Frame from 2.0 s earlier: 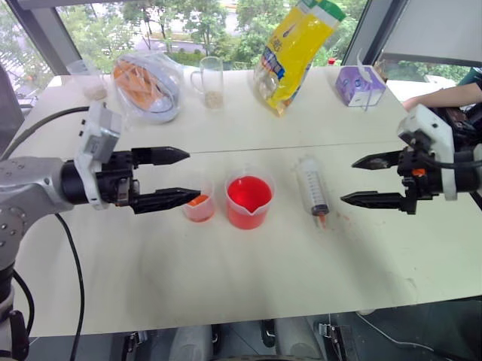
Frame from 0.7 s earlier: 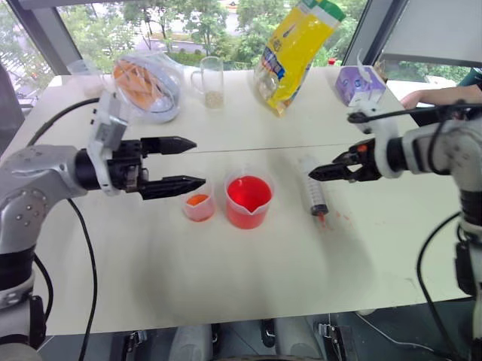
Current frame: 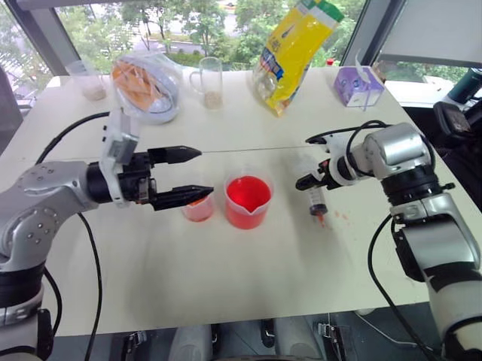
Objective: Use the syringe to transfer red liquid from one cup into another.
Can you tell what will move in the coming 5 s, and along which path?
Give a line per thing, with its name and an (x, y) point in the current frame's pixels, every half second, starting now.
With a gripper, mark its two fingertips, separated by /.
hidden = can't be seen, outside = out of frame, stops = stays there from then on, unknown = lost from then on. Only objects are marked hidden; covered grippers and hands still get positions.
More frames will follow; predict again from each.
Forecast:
clear plastic syringe: (313, 187) (299, 138) (285, 89) (260, 97) (249, 131) (240, 159) (241, 161) (247, 155) (247, 153) (237, 149) (215, 145)
left gripper: (203, 153)/(214, 190) (201, 142)/(212, 179) (200, 132)/(210, 168) (208, 123)/(217, 160) (220, 118)/(229, 155) (232, 120)/(240, 152) (235, 132)/(236, 136) (243, 120)/(245, 126) (244, 118)/(245, 123) (229, 109)/(233, 119) (195, 92)/(206, 113)
right gripper: (295, 186)/(317, 174) (279, 138)/(302, 124) (263, 90)/(286, 73) (239, 99)/(262, 83) (230, 134)/(251, 119) (224, 162)/(241, 148) (224, 165)/(242, 150) (230, 161)/(249, 147) (231, 163)/(249, 148) (221, 160)/(239, 146) (199, 155)/(217, 140)

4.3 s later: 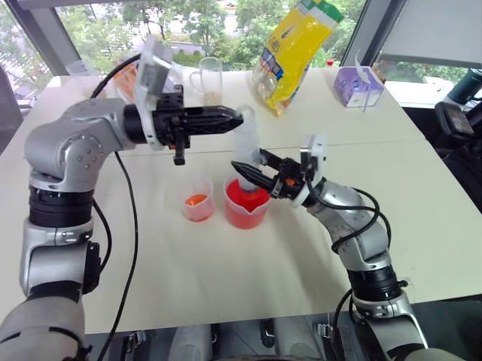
clear plastic syringe: (246, 151) (224, 147) (202, 143) (185, 140) (187, 147) (185, 150) (183, 149) (188, 143) (193, 125) (276, 120) (320, 139)
left gripper: (242, 117)/(244, 121) (209, 99)/(217, 115) (175, 81)/(190, 110) (154, 71)/(173, 108) (180, 92)/(189, 113) (179, 102)/(182, 108) (177, 106)/(180, 112) (179, 104)/(190, 126) (162, 110)/(179, 143) (179, 125)/(195, 159) (192, 137)/(205, 172)
right gripper: (230, 162)/(249, 148) (208, 157)/(226, 143) (185, 152)/(203, 137) (168, 150)/(186, 134) (171, 159)/(188, 141) (168, 163)/(185, 144) (164, 158)/(181, 139) (169, 147)/(186, 130) (176, 125)/(195, 113) (260, 117)/(280, 109) (305, 128)/(326, 119)

